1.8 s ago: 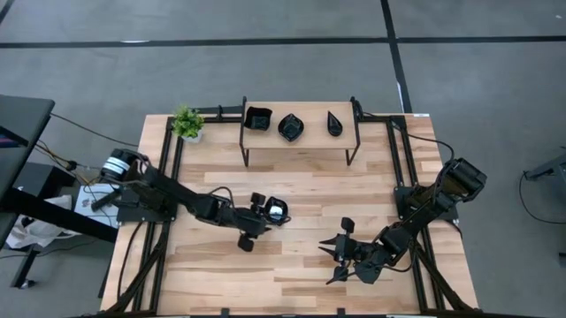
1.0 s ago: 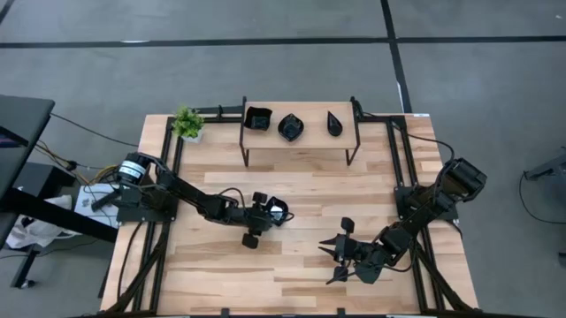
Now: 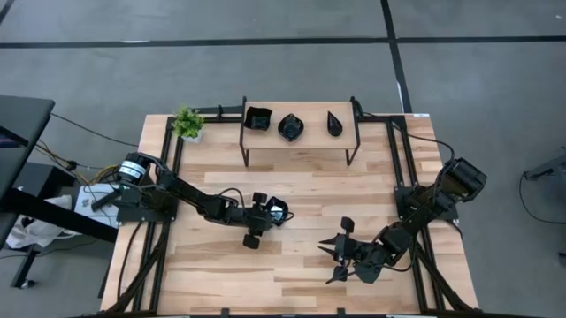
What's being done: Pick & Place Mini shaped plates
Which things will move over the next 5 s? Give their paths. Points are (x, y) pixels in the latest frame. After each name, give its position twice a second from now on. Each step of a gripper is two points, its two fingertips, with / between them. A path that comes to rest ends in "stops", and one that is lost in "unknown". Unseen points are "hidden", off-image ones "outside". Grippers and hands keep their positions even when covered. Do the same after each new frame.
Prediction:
black leaf-shaped mini plate: (276, 211) (276, 211) (276, 210) (276, 211) (277, 204) (277, 202) (277, 202) (286, 180) (286, 141) (284, 133) (288, 134)
robot's left gripper: (273, 218)/(271, 226) (273, 216)/(272, 224) (273, 219)/(272, 223) (272, 222)/(272, 222) (274, 217)/(273, 218) (273, 215)/(273, 216) (273, 214)/(272, 214) (281, 195)/(281, 196) (282, 151)/(282, 151) (282, 144)/(282, 144) (288, 150)/(288, 150)

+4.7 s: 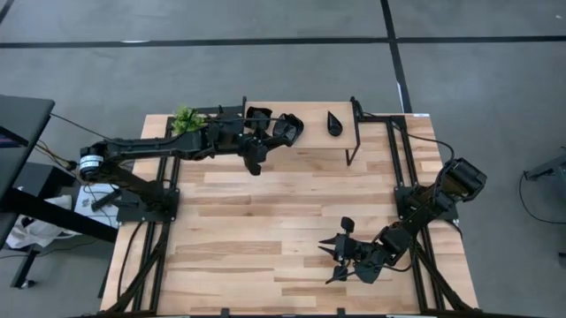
robot's right gripper: (319, 246)/(319, 243) (319, 246)/(320, 242) (319, 246)/(320, 243) (315, 238)/(316, 234) stops

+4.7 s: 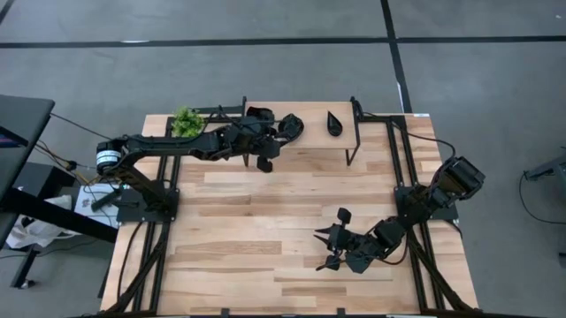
robot's left gripper: (286, 138)/(286, 142) (281, 156)/(280, 161) (242, 193)/(241, 198) (231, 194)/(231, 199) stops

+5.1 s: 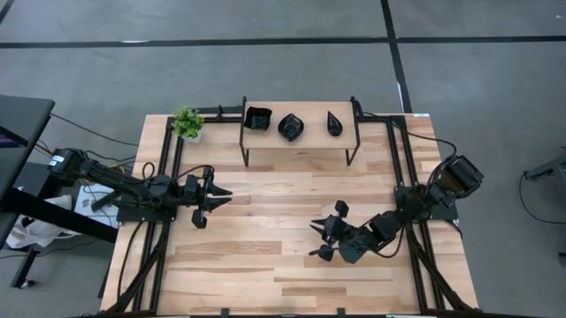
robot's left gripper: (231, 194)/(231, 198) (230, 192)/(229, 197) (206, 178)/(204, 182) (195, 171)/(194, 176) (181, 165)/(179, 170) (179, 164)/(177, 169) (191, 171)/(190, 175) (190, 169)/(189, 174) (196, 172)/(195, 176) (205, 176)/(204, 181) (206, 176)/(204, 181)
robot's right gripper: (310, 226)/(311, 223) (315, 235)/(315, 231) (350, 234)/(349, 230) (355, 229)/(353, 225) (355, 217)/(354, 213) (359, 210)/(358, 207) stops

